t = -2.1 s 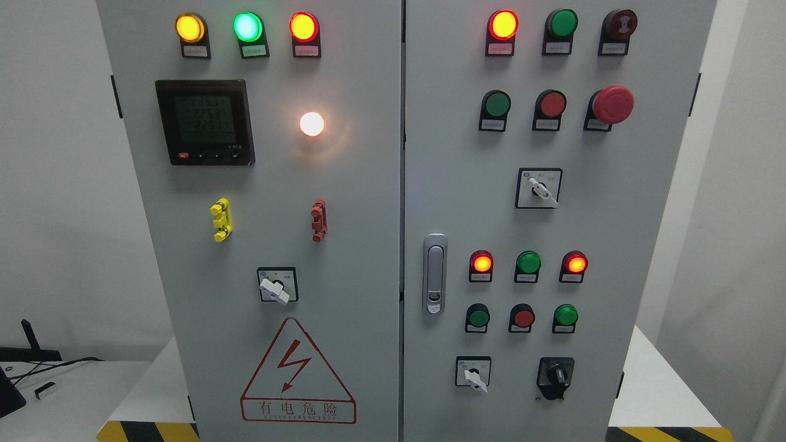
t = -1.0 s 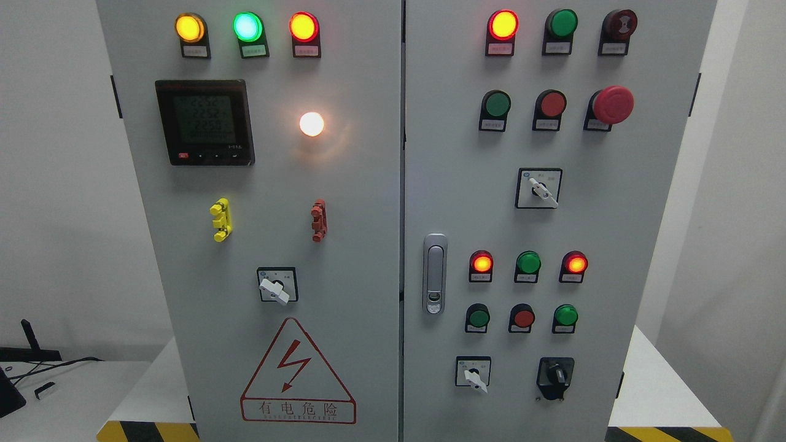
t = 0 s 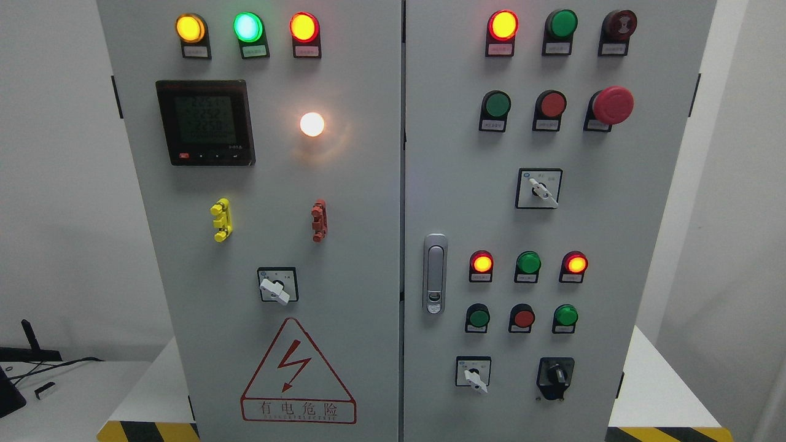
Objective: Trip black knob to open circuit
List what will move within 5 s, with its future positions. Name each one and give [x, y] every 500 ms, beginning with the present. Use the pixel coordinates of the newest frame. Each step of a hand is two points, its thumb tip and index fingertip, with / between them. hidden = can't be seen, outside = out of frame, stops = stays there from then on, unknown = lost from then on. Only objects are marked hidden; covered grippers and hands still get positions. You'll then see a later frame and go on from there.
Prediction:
right robot hand: outside outside outside outside outside outside outside outside [610, 431]/[620, 424] [603, 423]/[612, 416] [589, 410]/[599, 404]

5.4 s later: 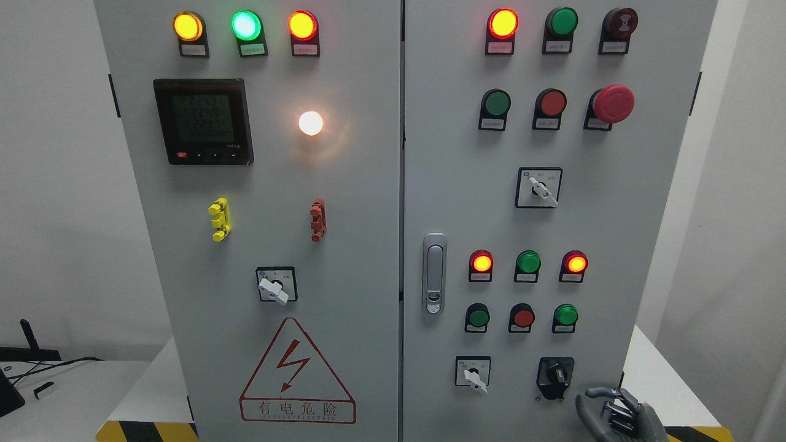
right robot hand: [578, 399]/[587, 393] [569, 400]/[575, 395] [563, 399]/[570, 394] [556, 398]/[566, 392] [551, 396]/[562, 390] [548, 395]/[559, 387] [540, 394]/[554, 385] stops

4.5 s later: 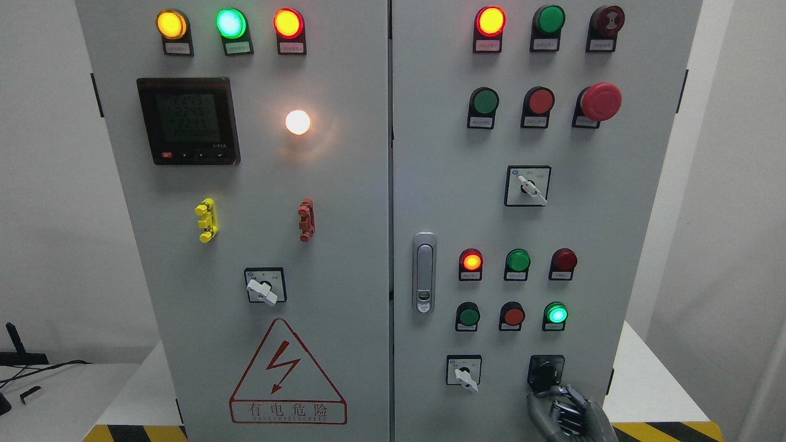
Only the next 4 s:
right robot hand: [531, 393]/[548, 382] [535, 394]/[550, 387] [546, 398]/[554, 392] [554, 401]/[559, 395] [567, 418]/[572, 412] outside outside outside outside

